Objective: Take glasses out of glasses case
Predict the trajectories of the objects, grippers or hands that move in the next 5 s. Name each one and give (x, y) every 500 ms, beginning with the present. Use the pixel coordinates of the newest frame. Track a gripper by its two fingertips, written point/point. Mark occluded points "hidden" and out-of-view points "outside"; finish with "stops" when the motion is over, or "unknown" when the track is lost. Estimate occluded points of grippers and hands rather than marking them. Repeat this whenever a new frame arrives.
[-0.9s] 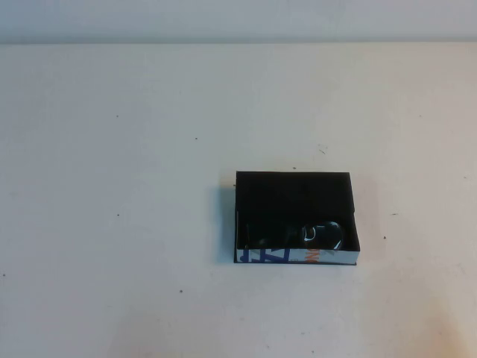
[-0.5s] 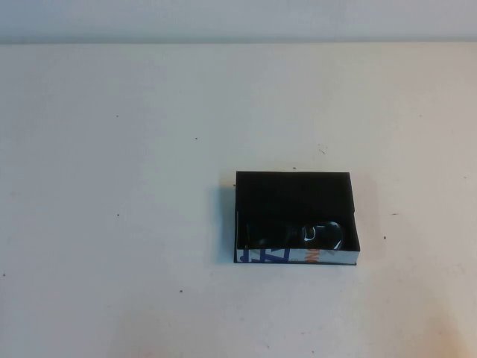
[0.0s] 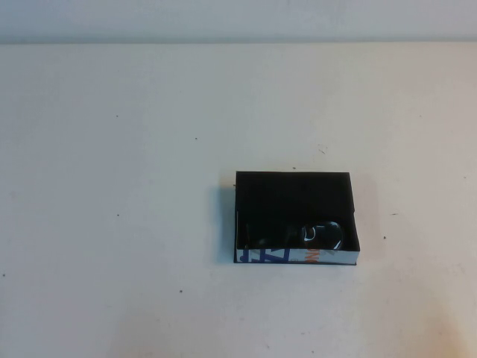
dark-framed glasses: (295, 236) (295, 236) (295, 236) (295, 236) (295, 237) (296, 242) (297, 245) (297, 244) (298, 239) (299, 227) (313, 180)
black glasses case with printed side: (295, 218) (295, 218) (295, 218) (295, 218) (295, 219) (297, 224) (297, 227) (298, 226) (299, 223) (299, 220) (296, 208)
robot's right gripper: outside outside outside outside (431, 127)/(431, 127) (339, 189)/(339, 189) (292, 237)/(293, 227) (288, 248)/(292, 225) (295, 237)/(300, 216) (291, 244)/(295, 227) (307, 188)/(311, 186)

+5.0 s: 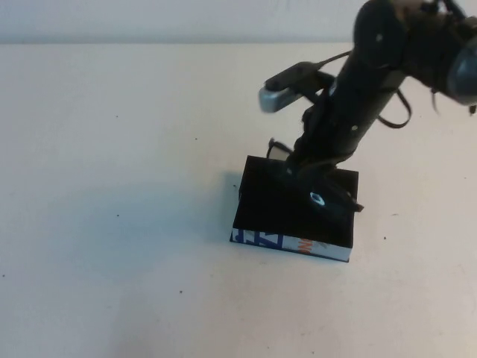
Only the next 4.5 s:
dark-framed glasses: (313, 180) (431, 243) (431, 270) (424, 273) (418, 275) stops
robot's right gripper: (307, 188)/(311, 186) (426, 245)/(432, 245) (426, 272)/(436, 274) (435, 253)/(450, 254) outside outside outside outside stops

